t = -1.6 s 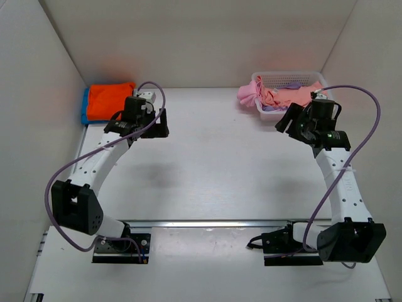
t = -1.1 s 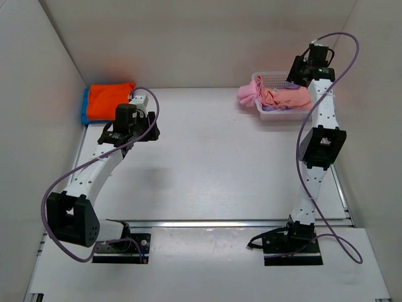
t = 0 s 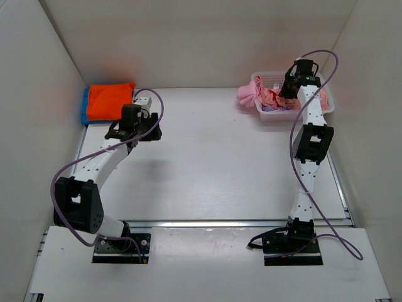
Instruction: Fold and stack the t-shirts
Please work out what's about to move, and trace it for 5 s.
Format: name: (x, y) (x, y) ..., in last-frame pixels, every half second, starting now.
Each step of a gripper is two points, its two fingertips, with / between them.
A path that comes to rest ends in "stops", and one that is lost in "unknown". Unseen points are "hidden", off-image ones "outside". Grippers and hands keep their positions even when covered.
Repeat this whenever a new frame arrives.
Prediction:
salmon pink t-shirt: (291, 96) (268, 83) (248, 99) (232, 153) (231, 160) (231, 160) (231, 160) (231, 160) (231, 160) (229, 158) (224, 156)
robot's left gripper: (150, 133)/(161, 133) (154, 135)/(165, 135) (145, 122)/(154, 121) (161, 135)/(172, 135) (212, 156)/(221, 155) (227, 156)/(237, 151) (238, 151)/(238, 151) (220, 147)/(223, 145) (240, 162)/(247, 157) (234, 157)/(240, 150) (232, 147)/(232, 147)
robot's right gripper: (278, 96)/(280, 96) (287, 54)/(289, 54) (262, 71)/(264, 71) (221, 144)/(230, 142) (255, 142)/(265, 145) (259, 139)/(269, 143) (262, 142)/(271, 146) (262, 145)/(272, 149) (263, 146)/(272, 151) (263, 146)/(272, 150) (258, 148)/(267, 152)

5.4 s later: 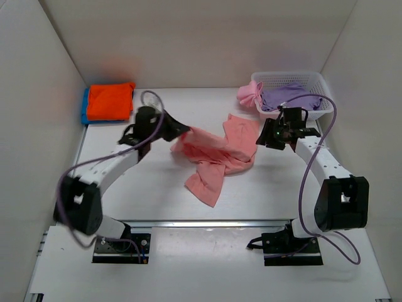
salmon pink t-shirt: (220, 155) (210, 158) (205, 161) (202, 162) (199, 150) (179, 105) (181, 115) (174, 92) (183, 95) (190, 131) (192, 138)
robot's left gripper: (190, 129)/(190, 129) (160, 157)/(160, 157) (156, 164)/(156, 164) (156, 165)/(156, 165) (151, 142)/(151, 142) (118, 70)/(118, 70) (96, 68)/(96, 68) (121, 67)/(121, 67) (141, 124)/(141, 124) (150, 176)/(150, 176) (151, 177)/(151, 177)
robot's right gripper: (256, 143)/(265, 145) (229, 133)/(236, 134) (230, 126)/(236, 126) (220, 129)/(225, 128) (224, 109)/(226, 109) (277, 79)/(279, 79) (270, 96)/(272, 97) (245, 74)/(247, 74) (251, 144)/(253, 144) (258, 158)/(266, 159) (256, 152)/(265, 157)

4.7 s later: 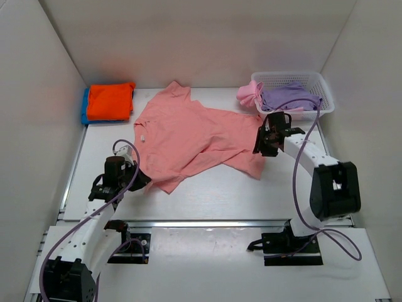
salmon pink t-shirt: (192, 138) (192, 138) (192, 138) (194, 126) (191, 111) (183, 132) (181, 110) (187, 102) (194, 143) (195, 150) (195, 153)
robot's left gripper: (150, 179)/(150, 179) (151, 177)/(151, 177) (151, 177)/(151, 177) (140, 129)/(140, 129) (102, 55)/(102, 55) (114, 54)/(114, 54) (101, 35)/(101, 35) (135, 105)/(135, 105) (151, 180)/(151, 180) (146, 187)/(146, 187) (145, 196)/(145, 196)
robot's right gripper: (255, 152)/(263, 154) (257, 153)/(265, 158) (262, 157)/(264, 159) (268, 134)/(270, 135) (321, 89)/(323, 90) (266, 72)/(268, 72) (250, 60)/(251, 60) (267, 99)/(268, 99) (274, 171)/(276, 172) (274, 185)/(275, 186) (275, 187)/(276, 188)

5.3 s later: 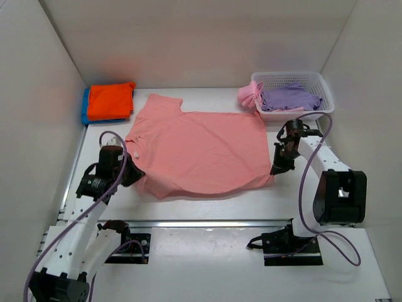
salmon pink t-shirt: (195, 151) (197, 144) (197, 142) (197, 142) (197, 142) (197, 144) (199, 146) (199, 147) (199, 148) (202, 150) (206, 155)
robot's left gripper: (144, 173)/(144, 173) (144, 153)/(144, 153) (141, 149)/(141, 149) (136, 144)/(142, 141) (146, 175)/(147, 175) (144, 188)/(144, 188) (138, 164)/(140, 164) (140, 170)/(140, 170) (134, 170)/(135, 170) (132, 177)/(132, 177) (135, 179)/(135, 179)
robot's right gripper: (272, 173)/(273, 174) (271, 159)/(272, 160) (270, 155)/(272, 156) (274, 151)/(277, 151) (260, 169)/(262, 169) (262, 175)/(264, 175) (264, 177)/(265, 178) (265, 178)/(267, 178) (269, 179)/(271, 180) (274, 181)/(276, 181) (281, 184)/(282, 185)

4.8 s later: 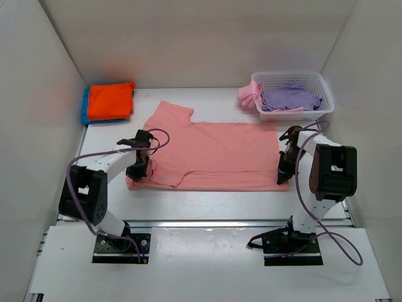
salmon pink t-shirt: (205, 154) (208, 157) (211, 160) (210, 161) (205, 164) stops
robot's left gripper: (136, 180)/(136, 180) (137, 184)/(137, 184) (130, 168)/(141, 169) (141, 181)/(149, 182) (138, 186)/(144, 188) (135, 170)/(146, 172) (151, 124)/(162, 125) (150, 121)/(161, 122) (159, 125)/(159, 125) (160, 127)/(160, 127) (160, 129)/(160, 129)
robot's right gripper: (279, 183)/(281, 183) (283, 186)/(284, 186) (289, 183)/(292, 183) (276, 172)/(278, 172) (270, 181)/(272, 181) (270, 178)/(272, 179) (263, 146)/(275, 147) (270, 131)/(289, 136) (266, 130)/(285, 137) (267, 129)/(284, 136) (267, 131)/(280, 137)

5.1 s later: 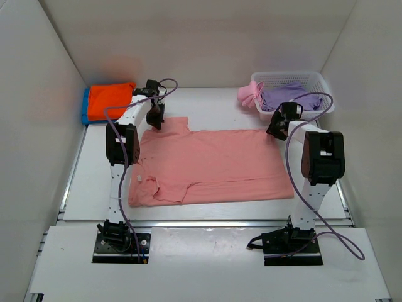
salmon pink t-shirt: (205, 165) (205, 166) (209, 169) (209, 175) (209, 179) (208, 181) (208, 181) (208, 180) (210, 179) (208, 168) (208, 175)
robot's left gripper: (160, 129)/(160, 129) (159, 132)/(159, 132) (153, 138)/(153, 138) (146, 161)/(146, 161) (147, 178)/(147, 178) (146, 180)/(146, 180) (147, 180)/(147, 180) (147, 181)/(147, 181) (147, 179)/(147, 179) (148, 127)/(148, 127) (145, 153)/(145, 153)
robot's right gripper: (269, 133)/(275, 136) (271, 135)/(272, 136) (274, 132)/(275, 132) (279, 149)/(281, 149) (282, 157)/(283, 158) (286, 155)/(292, 158) (276, 158)/(282, 162) (276, 160)/(284, 163) (279, 157)/(281, 158) (282, 122)/(284, 122) (282, 145)/(284, 145)

